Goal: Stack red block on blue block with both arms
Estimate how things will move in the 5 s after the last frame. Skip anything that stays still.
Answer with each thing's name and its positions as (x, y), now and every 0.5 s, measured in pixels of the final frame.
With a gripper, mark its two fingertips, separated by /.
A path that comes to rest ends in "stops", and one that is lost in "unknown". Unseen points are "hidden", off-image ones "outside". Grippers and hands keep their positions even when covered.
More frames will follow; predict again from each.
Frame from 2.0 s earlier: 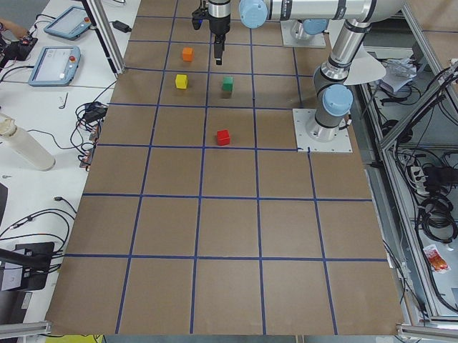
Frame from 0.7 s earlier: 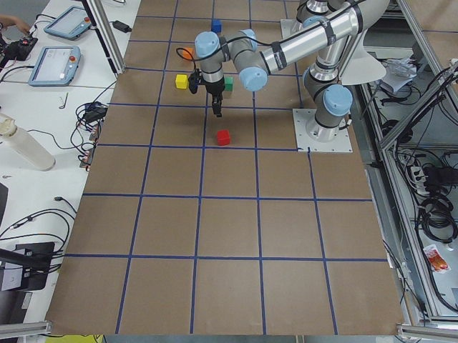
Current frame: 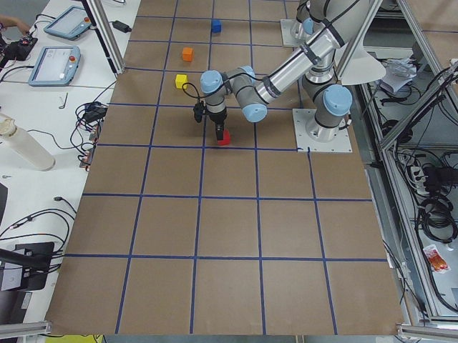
red block: (223, 137) (223, 136) (222, 134) (219, 113) (215, 87) (211, 65) (207, 68) stops
robot's left gripper: (222, 141)/(222, 126) (224, 145)/(224, 133) (222, 141)/(222, 132) (213, 107)/(215, 100) (212, 74)/(215, 67) (209, 70)/(211, 64) (207, 75)/(209, 69) (202, 71)/(205, 59) (199, 65)/(203, 52) (213, 59)/(219, 46) (216, 63)/(221, 50)
robot's right gripper: outside outside outside outside outside outside outside outside outside outside (212, 10)/(213, 2)

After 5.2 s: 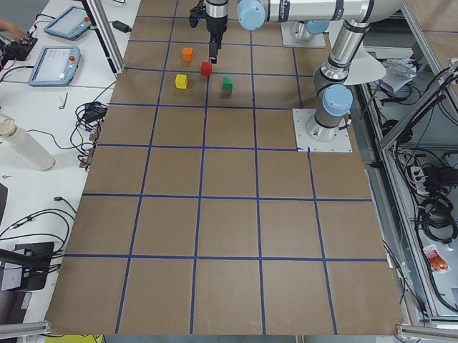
red block: (206, 69) (206, 69) (206, 69) (206, 69) (206, 69) (206, 68) (206, 62) (207, 42) (208, 24) hidden hidden
robot's right gripper: (209, 18)/(211, 10) (202, 41)/(205, 31) (202, 55)/(205, 45) (203, 66)/(206, 56) (205, 71)/(208, 62) (204, 73)/(207, 65) (204, 70)/(206, 65) (203, 51)/(205, 45) (207, 26)/(209, 21) (212, 17)/(211, 12) (213, 12)/(212, 7)

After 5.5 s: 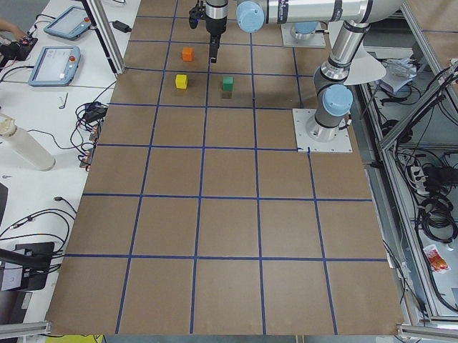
robot's right gripper: (214, 16)/(213, 11) (216, 20)/(214, 15) (216, 20)/(215, 15) (217, 21)/(215, 16) (217, 21)/(215, 16) (218, 22)/(215, 15) (215, 10)/(212, 1) outside outside outside outside

